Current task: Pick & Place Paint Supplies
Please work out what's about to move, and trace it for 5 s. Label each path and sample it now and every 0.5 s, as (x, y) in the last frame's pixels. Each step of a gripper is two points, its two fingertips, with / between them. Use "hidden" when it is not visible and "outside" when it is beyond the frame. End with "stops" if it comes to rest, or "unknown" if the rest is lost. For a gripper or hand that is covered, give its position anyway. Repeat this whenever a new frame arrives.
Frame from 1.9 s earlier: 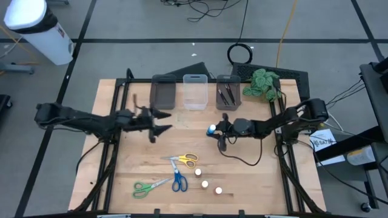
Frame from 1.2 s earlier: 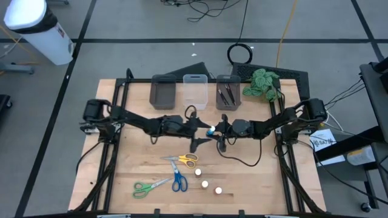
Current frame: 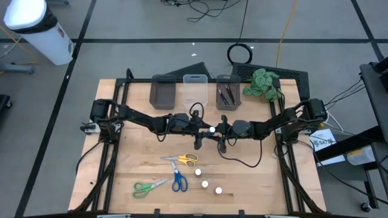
blue paint bottle: (212, 131) (208, 125) (202, 107) (196, 83) (194, 80) (191, 79) (187, 81) stops
robot's left gripper: (214, 127)/(215, 133) (213, 120)/(214, 125) (203, 96)/(204, 101) (194, 76)/(197, 79) (194, 75)/(197, 77) (191, 73)/(194, 75) (186, 76)/(190, 78) (184, 75)/(190, 78) (184, 70)/(190, 75) (190, 108)/(191, 114) (193, 150)/(190, 162)

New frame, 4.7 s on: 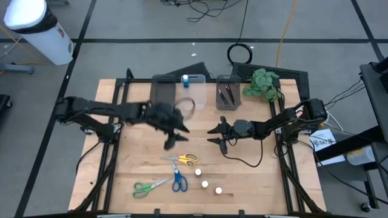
robot's left gripper: (190, 131)/(189, 139) (197, 158)/(191, 173) (201, 160)/(195, 175) (203, 163)/(197, 178) (202, 165)/(198, 177) (202, 167)/(200, 175) (202, 169)/(200, 173) (201, 169)/(201, 169) (203, 164)/(202, 169) stops

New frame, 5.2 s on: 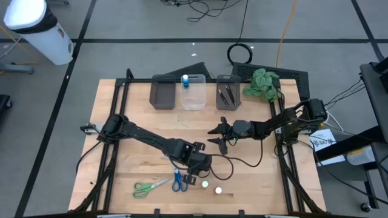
robot's left gripper: (202, 164)/(201, 169) (192, 127)/(192, 133) (185, 82)/(187, 86) (186, 87)/(187, 91) (189, 90)/(191, 93) (188, 89)/(190, 93) (187, 89)/(189, 92) (186, 89)/(188, 92) (184, 93)/(186, 97) (185, 97)/(186, 100) (183, 97)/(187, 104)

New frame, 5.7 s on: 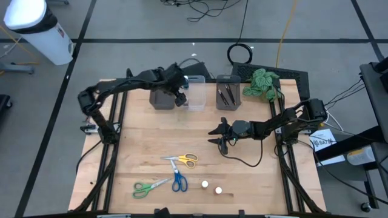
red paint bottle: (218, 191) (218, 191) (218, 191) hidden hidden hidden hidden hidden hidden hidden (199, 108)
robot's left gripper: (179, 88)/(185, 97) (161, 95)/(168, 104) (168, 117)/(169, 130) (168, 124)/(169, 135) (169, 122)/(170, 134) (169, 123)/(171, 134) (169, 123)/(171, 135) (169, 123)/(171, 135) (170, 122)/(172, 134) stops
robot's right gripper: (207, 140)/(207, 134) (209, 154)/(207, 148) (223, 215)/(213, 203) (219, 200)/(216, 186) (218, 198)/(215, 187) (219, 195)/(217, 186) (218, 196)/(216, 188) (218, 195)/(216, 188) (217, 187)/(216, 181) (210, 149)/(210, 143) (199, 103)/(199, 98)

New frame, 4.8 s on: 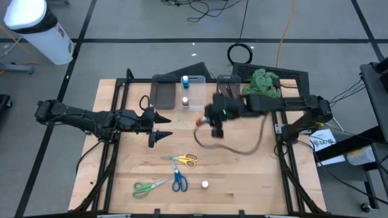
red paint bottle: (201, 121) (195, 87) (199, 99) (200, 101) (200, 103) stops
robot's left gripper: (172, 120)/(173, 132) (172, 120)/(173, 132) (172, 120)/(173, 132) (172, 120)/(173, 132) (172, 120)/(173, 132) (172, 120)/(173, 132) (172, 120)/(173, 132) (172, 120)/(173, 132) (172, 119)/(173, 131) (178, 126)/(181, 136) (190, 156)/(189, 168)
robot's right gripper: (204, 122)/(204, 117) (197, 86)/(198, 82) (198, 96)/(200, 92) (198, 100)/(198, 97) (199, 104)/(200, 100) (199, 105)/(200, 101) (198, 105)/(199, 99) (210, 107)/(212, 100) (220, 147)/(218, 139) (236, 160)/(232, 151) (242, 164)/(237, 155)

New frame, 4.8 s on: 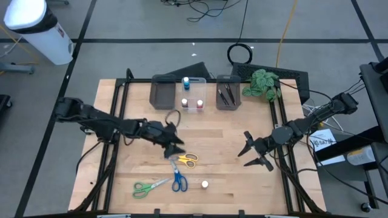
yellow paint bottle: (205, 185) (205, 185) hidden hidden hidden hidden hidden hidden hidden (195, 100) hidden
robot's left gripper: (185, 143)/(186, 152) (194, 161)/(193, 176) (206, 172)/(204, 187) (208, 176)/(207, 191) (207, 175)/(206, 190) (207, 179)/(206, 189) (208, 180)/(207, 189) (208, 181)/(208, 186) (202, 154)/(203, 160) (192, 97)/(195, 101) (192, 76)/(195, 79)
robot's right gripper: (243, 166)/(238, 157) (241, 161)/(236, 153) (235, 151)/(233, 142) stops

